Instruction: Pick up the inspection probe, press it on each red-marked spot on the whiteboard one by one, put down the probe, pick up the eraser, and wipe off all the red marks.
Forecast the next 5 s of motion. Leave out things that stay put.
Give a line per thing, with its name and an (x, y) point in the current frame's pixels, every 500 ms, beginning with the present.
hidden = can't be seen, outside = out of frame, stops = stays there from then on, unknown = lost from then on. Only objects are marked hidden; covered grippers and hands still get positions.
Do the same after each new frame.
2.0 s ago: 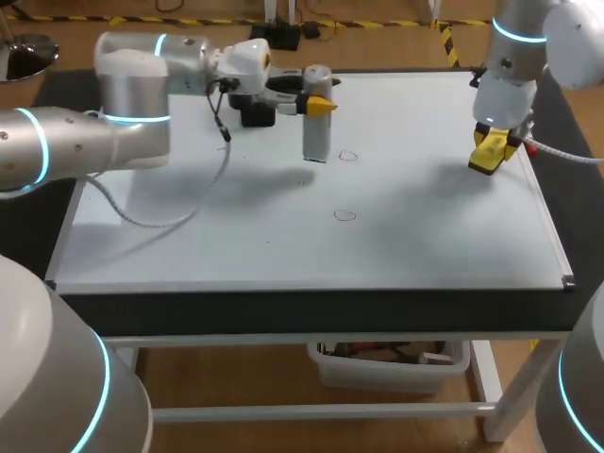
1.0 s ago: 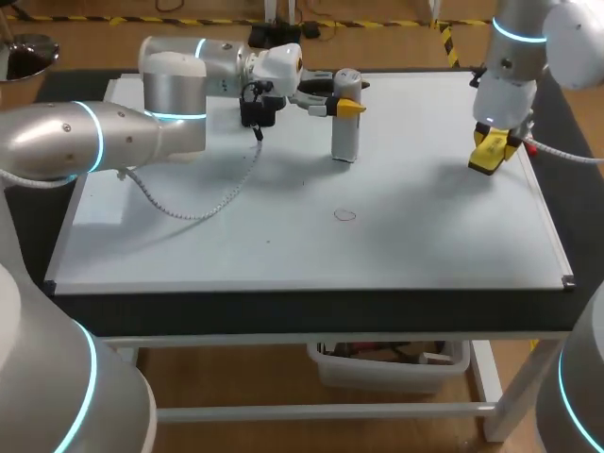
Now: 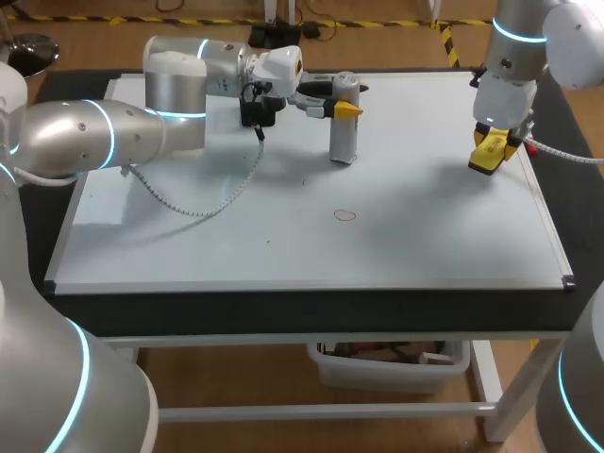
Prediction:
grey cylindrical inspection probe: (344, 118) (343, 117) (332, 106) (272, 91) (209, 94) (165, 104) (163, 106) (160, 109) stops
yellow whiteboard eraser: (491, 151) (491, 151) (491, 151) (491, 151) (491, 151) (491, 151) (455, 146) (420, 142) (372, 137) (342, 147) (339, 153)
robot's left gripper: (358, 97) (357, 97) (345, 82) (282, 65) (206, 67) (172, 79) (165, 81) stops
robot's right gripper: (495, 150) (495, 150) (495, 150) (495, 150) (495, 150) (495, 150) (482, 147) (422, 140) (372, 135) (338, 146) (339, 150)

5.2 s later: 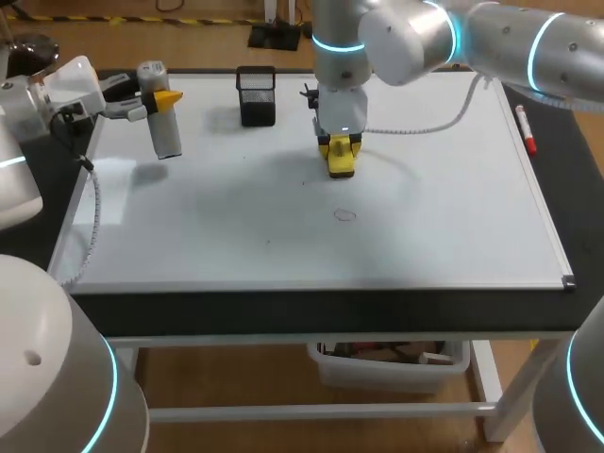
grey cylindrical inspection probe: (160, 110) (160, 110) (160, 110) (160, 110) (160, 110) (160, 110) (160, 110) (185, 130) (229, 158) (278, 177) (325, 181)
yellow whiteboard eraser: (341, 155) (358, 155) (375, 156) (393, 147) (431, 135) (462, 136) (472, 137) stops
robot's left gripper: (166, 82) (166, 82) (166, 82) (166, 82) (166, 82) (166, 82) (166, 82) (190, 99) (237, 134) (292, 154) (345, 157)
robot's right gripper: (340, 152) (352, 154) (379, 155) (391, 147) (431, 133) (470, 136) stops

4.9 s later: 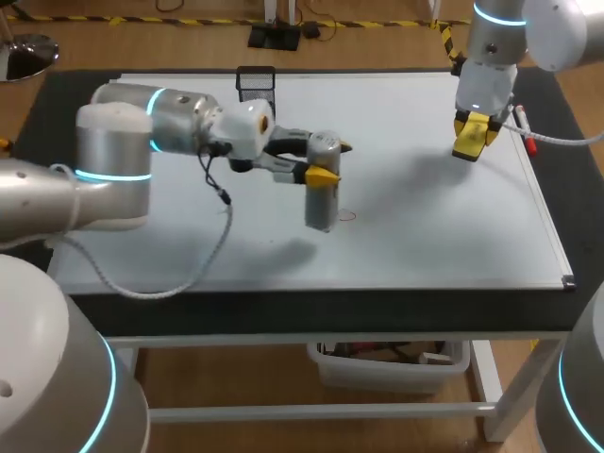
grey cylindrical inspection probe: (323, 181) (333, 179) (343, 177) (349, 175) (349, 175) (347, 174) (342, 165) (308, 135) (232, 126) (198, 127) (174, 129)
robot's left gripper: (338, 159) (356, 156) (367, 154) (365, 155) (364, 156) (361, 158) (363, 147) (321, 109) (239, 101) (190, 104) (180, 105)

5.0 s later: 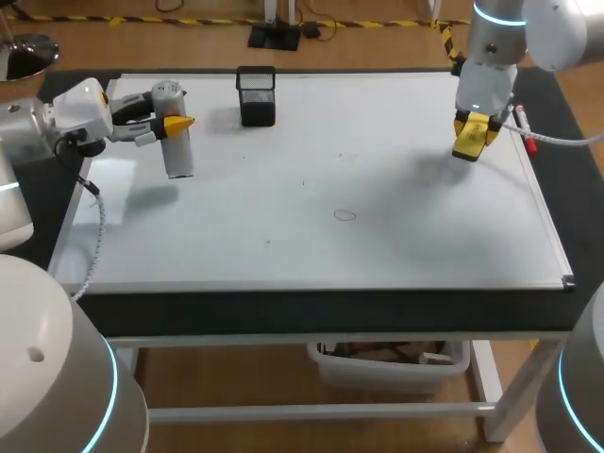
yellow whiteboard eraser: (472, 137) (414, 159) (365, 183) (337, 203) (339, 208) (341, 212) (358, 210) (375, 207) (390, 176) (392, 175) (400, 160)
robot's right gripper: (475, 137) (413, 158) (363, 182) (333, 203) (331, 213) (341, 211) (360, 209) (375, 205) (390, 175) (393, 175) (401, 158)

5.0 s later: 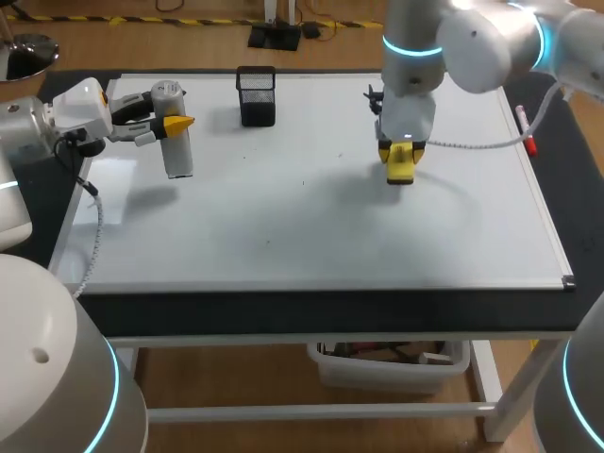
grey cylindrical inspection probe: (174, 129) (174, 129) (174, 129) (174, 129) (174, 129) (174, 129) (174, 129) (174, 129) (174, 129) (174, 126) (186, 105)
yellow whiteboard eraser: (400, 160) (389, 134) (378, 118) (368, 109) stops
robot's left gripper: (180, 105) (180, 105) (180, 105) (180, 105) (180, 105) (180, 105) (180, 105) (180, 105) (180, 105) (180, 105) (189, 78)
robot's right gripper: (401, 158) (391, 131) (375, 115) (369, 108) (368, 110) (369, 108) (385, 93) (416, 59) (440, 28) (453, 19) (453, 20)

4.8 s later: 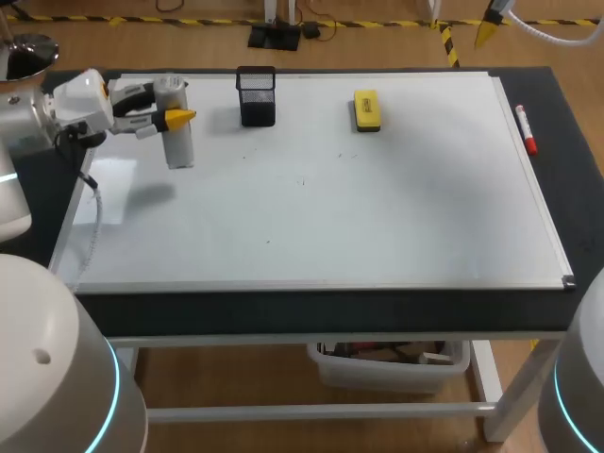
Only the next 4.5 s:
grey cylindrical inspection probe: (176, 122) (202, 80) (226, 49) (246, 37) (258, 41) (260, 43) (260, 49) (258, 59) (257, 68) (259, 74)
robot's left gripper: (182, 97) (208, 53) (238, 23) (258, 9) (267, 13) (270, 18) (268, 24) (268, 37) (265, 46) (268, 52)

